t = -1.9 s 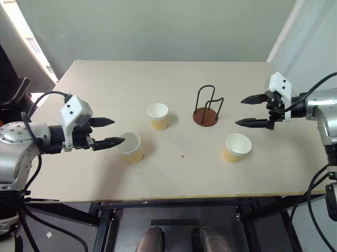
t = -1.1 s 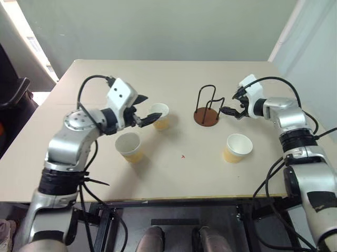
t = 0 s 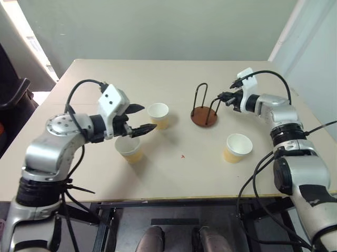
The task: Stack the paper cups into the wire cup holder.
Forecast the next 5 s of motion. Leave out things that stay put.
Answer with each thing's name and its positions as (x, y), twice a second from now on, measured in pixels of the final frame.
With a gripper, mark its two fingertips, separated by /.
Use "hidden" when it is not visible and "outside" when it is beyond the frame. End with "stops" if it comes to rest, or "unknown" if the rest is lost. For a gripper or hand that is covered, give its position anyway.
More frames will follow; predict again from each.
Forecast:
wire cup holder with wooden base: (205, 108) (184, 152) (181, 156) stops
yellow and white paper cup: (236, 148) (236, 148) (236, 148) (235, 148) (237, 149) (235, 146) (198, 126) (190, 126) (183, 149) (181, 154) (181, 154)
yellow and white paper cup: (130, 148) (130, 148) (130, 148) (128, 148) (130, 148) (129, 149) (129, 149) (129, 149) (128, 150) (128, 150) (132, 155)
left gripper: (145, 108)/(157, 125) (138, 125)/(146, 145) (145, 130)/(152, 151) (158, 133)/(162, 155) (161, 136)/(164, 158) (156, 133)/(160, 155) (145, 130)/(150, 151) (138, 132)/(145, 153) (128, 135)/(133, 156) (133, 150)/(132, 171) (134, 156)/(137, 164)
right gripper: (222, 95)/(217, 97) (191, 130)/(190, 133) (191, 127)/(189, 140) (229, 136)/(232, 159) (232, 146)/(233, 163) (234, 147)/(230, 155) (201, 129)/(196, 138) (193, 131)/(190, 139) (185, 126)/(194, 150) (182, 111)/(187, 142) (190, 114)/(193, 144)

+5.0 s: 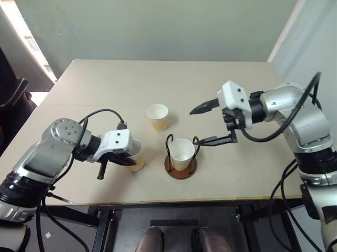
yellow and white paper cup: (181, 154) (183, 154) (185, 155) (185, 155) (185, 155) (187, 155) stops
yellow and white paper cup: (132, 155) (171, 99) (181, 121) (184, 135) (186, 145) (189, 150) stops
yellow and white paper cup: (158, 117) (160, 118) hidden hidden hidden (166, 117) (166, 117) (165, 118) (165, 114) (184, 131) (187, 139)
left gripper: (134, 156)/(137, 164) (163, 100)/(174, 115) (176, 124)/(182, 136) (181, 138)/(184, 149) (187, 142)/(181, 156) (173, 125)/(167, 141) (166, 112)/(165, 126) (167, 121)/(167, 130) (165, 113)/(168, 119) (181, 132)/(182, 139) (184, 140)/(185, 148)
right gripper: (190, 114)/(193, 144) (225, 114)/(231, 144) (227, 117)/(231, 147) (228, 119)/(230, 149) (228, 121)/(230, 150) (217, 120)/(219, 150) (210, 121)/(212, 151) (211, 115)/(209, 143) (213, 117)/(213, 146) (217, 121)/(220, 152) (217, 123)/(220, 154)

